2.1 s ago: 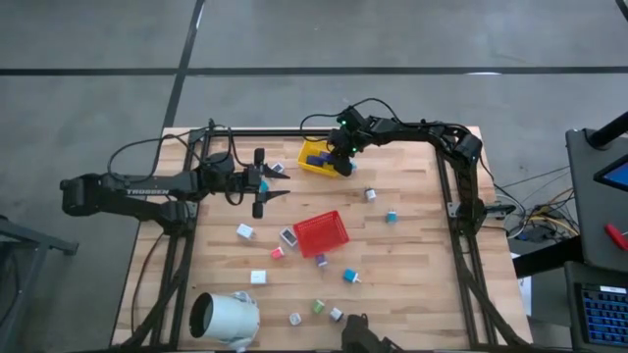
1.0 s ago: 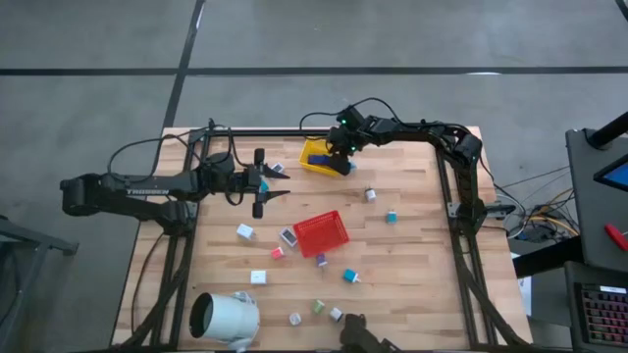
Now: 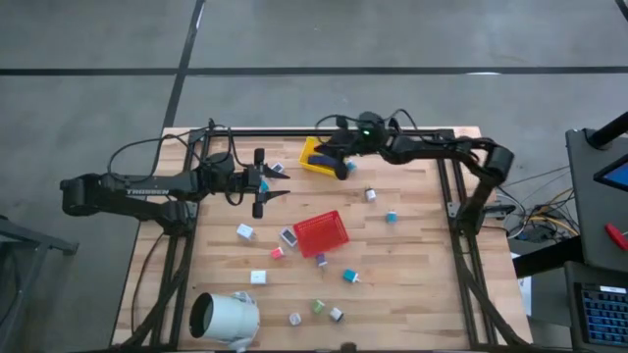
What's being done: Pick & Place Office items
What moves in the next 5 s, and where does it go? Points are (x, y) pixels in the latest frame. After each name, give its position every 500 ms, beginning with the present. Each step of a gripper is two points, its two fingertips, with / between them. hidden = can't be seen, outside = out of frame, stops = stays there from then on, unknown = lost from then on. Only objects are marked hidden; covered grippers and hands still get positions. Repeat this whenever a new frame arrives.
robot's left gripper: (290, 178)/(290, 192) (281, 174)/(282, 187) (271, 188)/(271, 200) stops
robot's right gripper: (315, 151)/(315, 151) (336, 190)/(336, 190) (351, 219)/(351, 219) (359, 223)/(359, 222) (371, 230)/(371, 229) (378, 238)/(378, 238) (378, 240)/(379, 235) (388, 249)/(394, 235) (385, 235)/(397, 223) (384, 223)/(398, 214) (381, 224)/(396, 214)

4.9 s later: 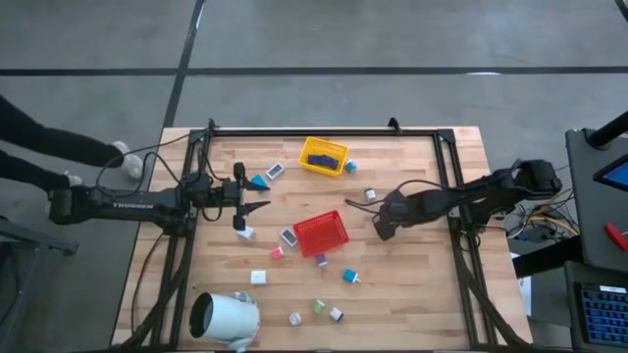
teal and white stamp: hidden hidden hidden hidden hidden (356, 221) (350, 220) (341, 220) (330, 222) (323, 221) (323, 219)
robot's left gripper: (271, 190)/(271, 202) (271, 190)/(271, 202) (271, 191)/(271, 203) (271, 191)/(271, 203) (271, 191)/(271, 203) (271, 191)/(271, 203) (271, 191)/(271, 203) (271, 193)/(270, 205) (285, 202)/(283, 214) (314, 211)/(311, 224) (323, 214)/(320, 227)
robot's right gripper: (383, 224)/(398, 215) (380, 224)/(392, 217) (383, 228)/(389, 223) (381, 230)/(385, 225) (371, 227)/(375, 222) (359, 226)/(362, 220) (346, 224)/(348, 217) (339, 226)/(340, 219) (322, 230)/(323, 222) (320, 225)/(321, 216) (320, 223)/(321, 215)

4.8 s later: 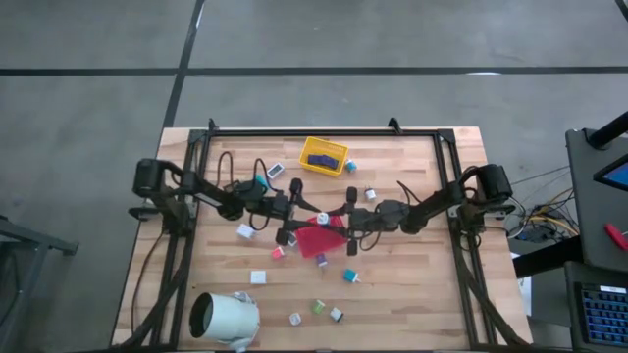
robot's left gripper: (321, 213)/(318, 226) (327, 216)/(324, 228) (328, 217)/(326, 226) (329, 218)/(326, 228) (329, 218)/(327, 228) (329, 220)/(326, 229) (325, 220)/(323, 229) (324, 221)/(322, 230) (324, 221)/(322, 230) (324, 222)/(321, 231) (328, 226)/(326, 234)
robot's right gripper: (320, 224)/(321, 216) (320, 224)/(320, 216) (320, 224)/(321, 216) (320, 225)/(320, 216) (320, 228)/(320, 214) (320, 231)/(321, 211) (324, 230)/(325, 211) (343, 224)/(345, 205) (369, 218)/(370, 200) stops

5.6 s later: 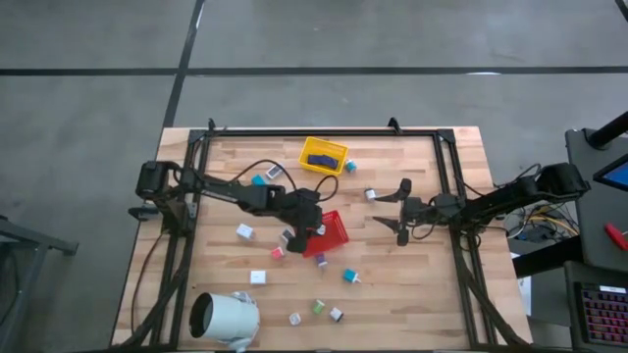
robot's left gripper: (323, 227)/(321, 235) (320, 229)/(317, 237) (319, 233)/(316, 241) (319, 235)/(316, 242) (320, 234)/(316, 245) (326, 232)/(322, 243) (329, 224)/(326, 236) (315, 211)/(313, 224) (305, 202)/(306, 215) stops
robot's right gripper: (372, 217)/(374, 200) (372, 216)/(374, 200) (372, 216)/(374, 200) (372, 216)/(374, 200) (372, 216)/(374, 200) (372, 217)/(373, 201) (372, 214)/(374, 199) (363, 204)/(368, 190) stops

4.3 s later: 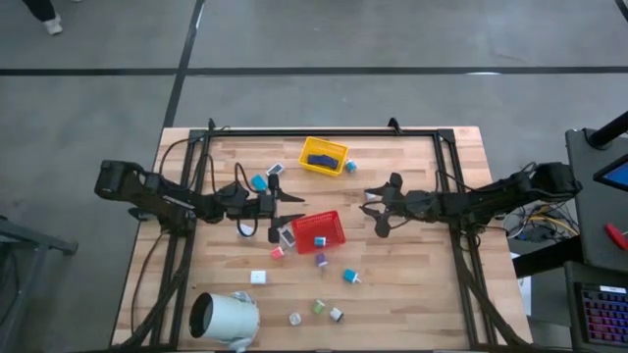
robot's right gripper: (359, 206)/(364, 192) (359, 203)/(365, 190) (360, 206)/(366, 193) (369, 195)/(377, 186) (373, 202)/(381, 195) (367, 201)/(376, 192) stops

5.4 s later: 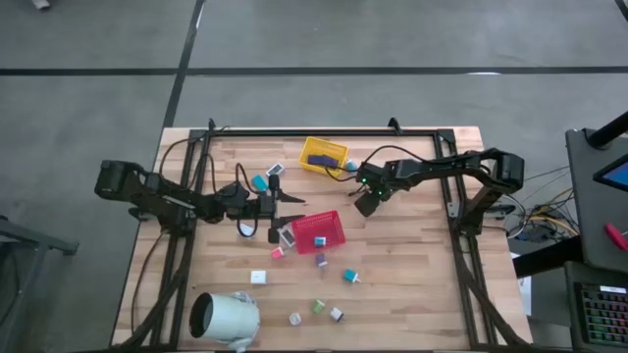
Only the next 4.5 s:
black and white stamp: hidden hidden hidden hidden hidden (341, 190) (337, 195) (334, 208) (323, 217) (316, 223)
robot's right gripper: (368, 202)/(374, 197) (367, 201)/(372, 197) (366, 202)/(370, 197) (351, 202)/(354, 196) (341, 200)/(344, 194) (339, 196)/(342, 190) (335, 203)/(336, 196) (333, 216)/(332, 209) (323, 224)/(322, 216) (318, 230)/(316, 223)

